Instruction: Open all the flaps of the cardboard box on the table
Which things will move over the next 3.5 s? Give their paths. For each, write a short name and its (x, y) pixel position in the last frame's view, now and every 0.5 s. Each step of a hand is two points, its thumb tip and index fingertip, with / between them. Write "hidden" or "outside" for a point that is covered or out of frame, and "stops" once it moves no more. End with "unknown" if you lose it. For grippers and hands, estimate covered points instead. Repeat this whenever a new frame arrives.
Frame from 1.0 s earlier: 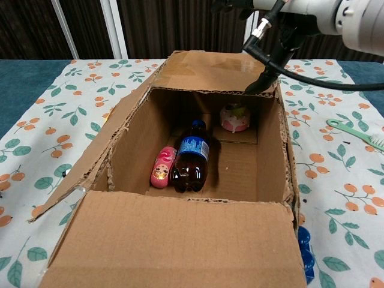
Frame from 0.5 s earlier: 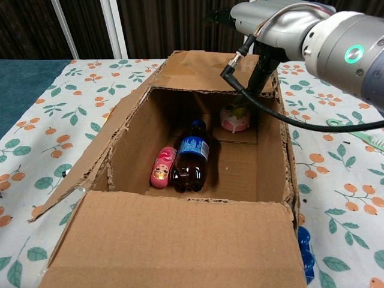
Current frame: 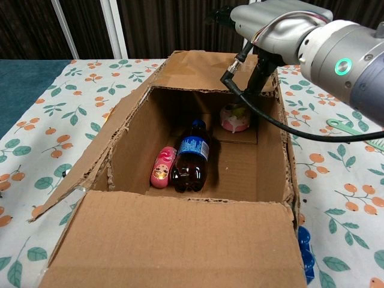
brown cardboard box with flaps: (186, 173) (188, 166) (189, 159) (190, 156) (189, 159) (187, 169) stops
five-fingered robot hand: (238, 103)/(207, 20) (245, 63)/(217, 6) outside outside outside (268, 23)/(246, 0) outside outside

